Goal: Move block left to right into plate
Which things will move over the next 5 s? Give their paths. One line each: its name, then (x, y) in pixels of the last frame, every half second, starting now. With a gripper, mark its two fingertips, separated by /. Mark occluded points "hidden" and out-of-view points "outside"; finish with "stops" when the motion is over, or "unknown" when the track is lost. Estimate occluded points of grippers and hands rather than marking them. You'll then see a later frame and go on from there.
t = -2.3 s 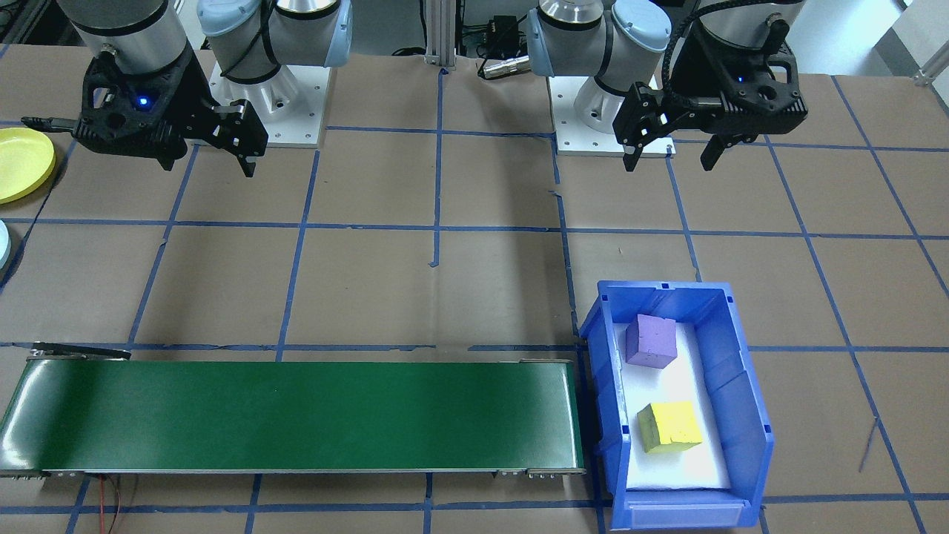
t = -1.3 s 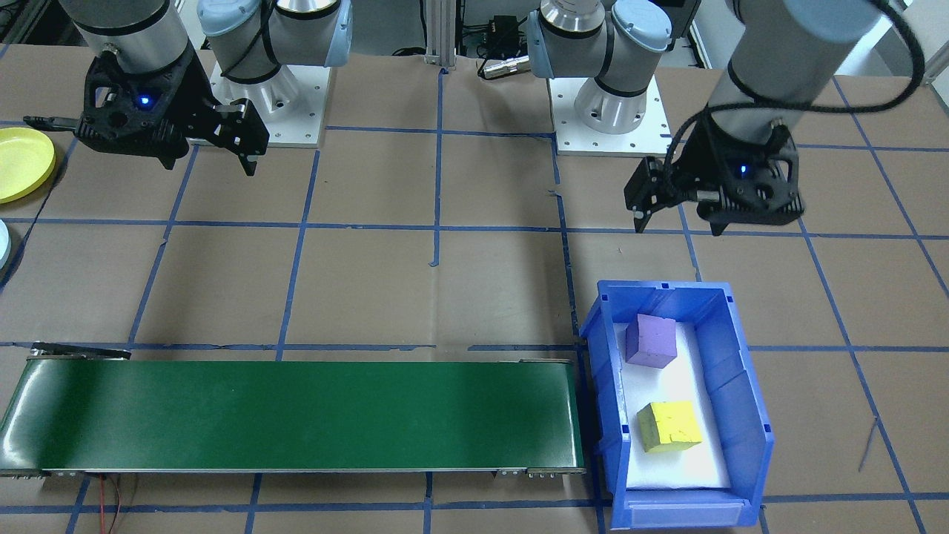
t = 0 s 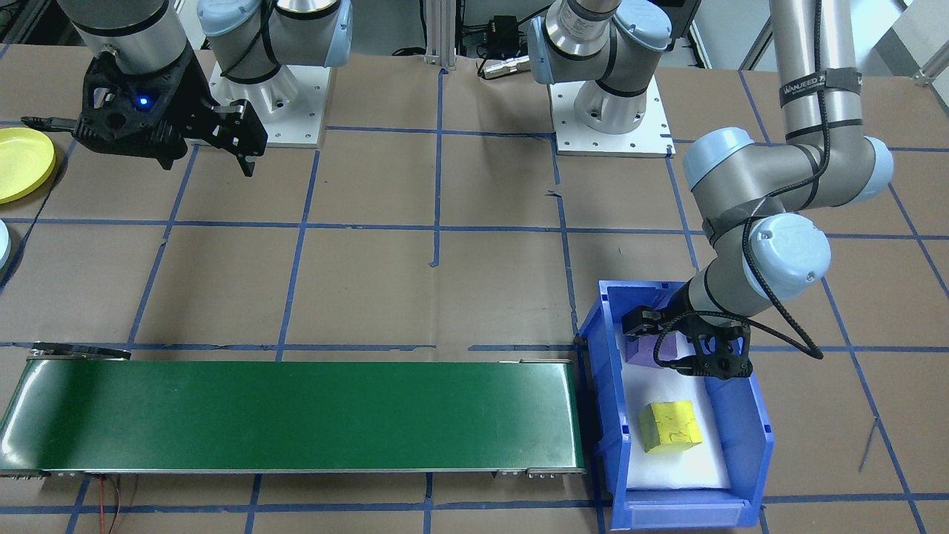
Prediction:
purple block: (651, 341) (666, 347) (680, 353) (641, 371) (557, 397) (509, 410) (486, 410) (464, 408) (443, 407) (420, 406) (396, 407)
robot's left gripper: (682, 339)/(636, 338) (664, 339)/(643, 338) (700, 339)/(676, 339) (653, 348)/(624, 346) (569, 388)/(520, 382) (552, 393)/(491, 385) (572, 382)/(505, 375) (683, 402)/(615, 405) (718, 415)/(659, 425) (688, 425)/(655, 431) (690, 430)/(664, 435)
robot's right gripper: (248, 170)/(173, 164) (248, 170)/(173, 164) (248, 170)/(173, 164) (248, 170)/(173, 164) (252, 173)/(179, 167) (271, 247)/(201, 247) (300, 344)/(237, 340) (321, 394)/(265, 384) (344, 390)/(292, 377) (351, 382)/(301, 368) (351, 385)/(302, 371)

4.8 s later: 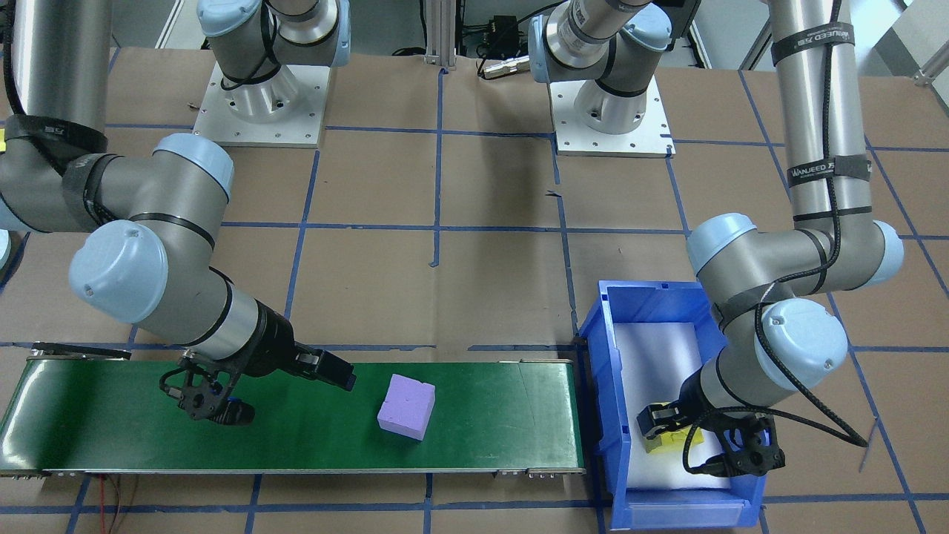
purple block: (406, 406) (383, 407) (359, 408) (321, 412) (277, 418) (243, 423) hidden hidden hidden hidden hidden
yellow block: (669, 427) (658, 406) (648, 385) (611, 387) (566, 396) (527, 403) (506, 402) (485, 402) (463, 402) (441, 402) (417, 402)
robot's left gripper: (683, 429)/(657, 434) (701, 413)/(672, 417) (682, 375)/(647, 378) (591, 385)/(558, 385) (567, 405)/(519, 403) (569, 401)/(508, 398) (586, 364)/(519, 360) (665, 252)/(591, 254) (715, 189)/(642, 196) (708, 180)/(635, 184) (709, 179)/(635, 179)
robot's right gripper: (351, 383)/(301, 369) (357, 387)/(308, 373) (359, 399)/(310, 385) (358, 404)/(311, 391) (334, 411)/(315, 407) (224, 411)/(199, 414) (29, 340)/(2, 347) outside outside outside outside

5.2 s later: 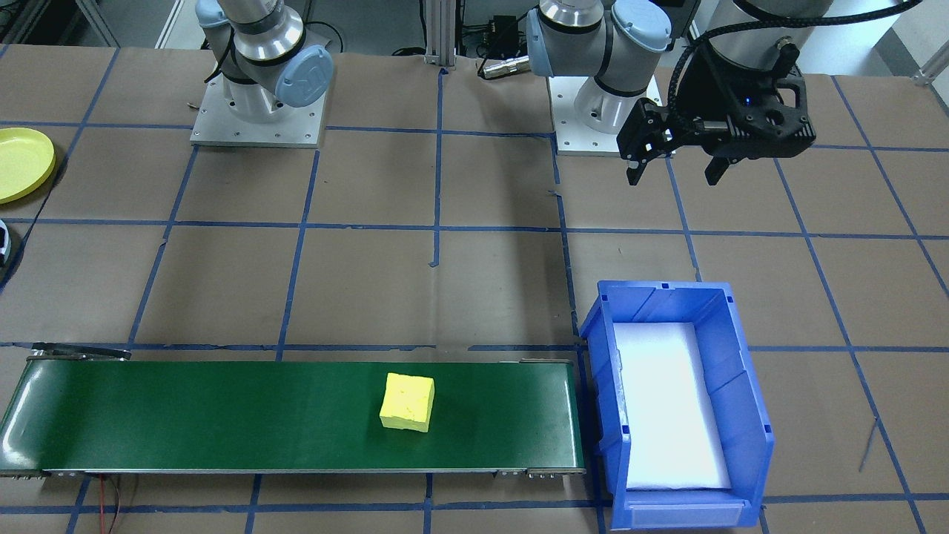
yellow block: (406, 402) (384, 402) (360, 402) (336, 402) (311, 403) (287, 405) (263, 406) (217, 402) (187, 399) hidden hidden
robot's right gripper: (2, 264)/outside (135, 303)/(62, 311) (234, 313)/(168, 314) (271, 333)/(211, 334) (274, 374)/(216, 371) (283, 392)/(227, 388) (282, 398)/(242, 395) (259, 407)/(239, 408) (130, 367)/(105, 371) outside outside

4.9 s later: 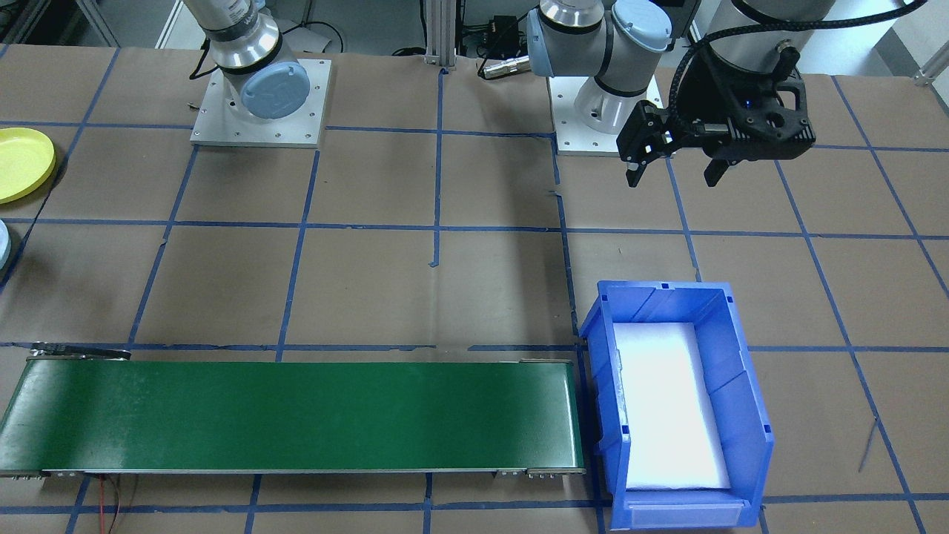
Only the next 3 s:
robot's right gripper: outside outside (7, 150)/outside outside (80, 237)/(14, 246) (181, 207)/(108, 211) (228, 151)/(150, 158)

